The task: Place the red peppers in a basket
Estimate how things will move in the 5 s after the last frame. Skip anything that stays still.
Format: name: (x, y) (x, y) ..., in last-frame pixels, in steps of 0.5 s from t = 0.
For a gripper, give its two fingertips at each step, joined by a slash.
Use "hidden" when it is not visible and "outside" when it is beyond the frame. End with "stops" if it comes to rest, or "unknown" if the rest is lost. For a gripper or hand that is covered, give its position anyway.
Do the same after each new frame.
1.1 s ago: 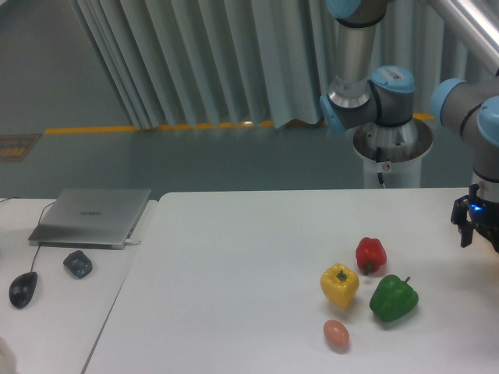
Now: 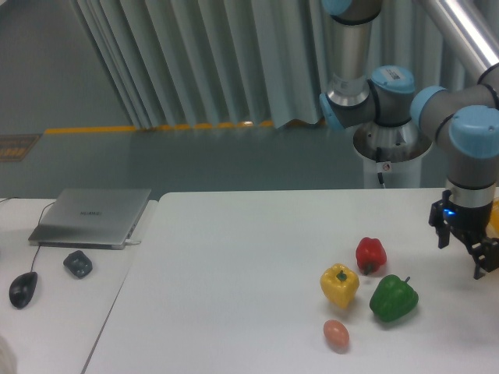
red bell pepper: (371, 255) (371, 255) (371, 255) (371, 255) (371, 255) (371, 255) (373, 253) (379, 247) (386, 240) (428, 232) (485, 221)
gripper: (481, 274)/(445, 247) (404, 270)/(379, 242) (386, 235)/(355, 215) (392, 249)/(353, 243) (392, 256)/(353, 249) (389, 258)/(351, 250) (390, 261)/(357, 254) (384, 260)/(362, 255) (395, 249)/(374, 241) (438, 245)/(416, 232) outside/(489, 219)

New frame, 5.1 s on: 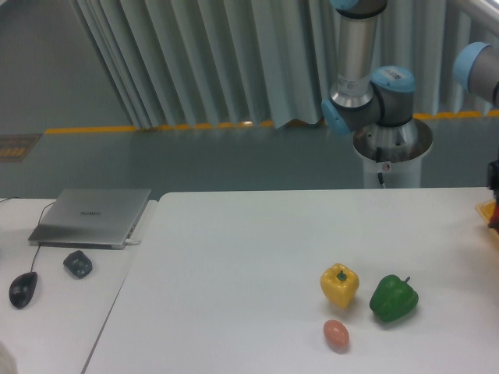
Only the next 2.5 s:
gripper: outside/(497, 216) outside outside outside outside outside/(465, 231)

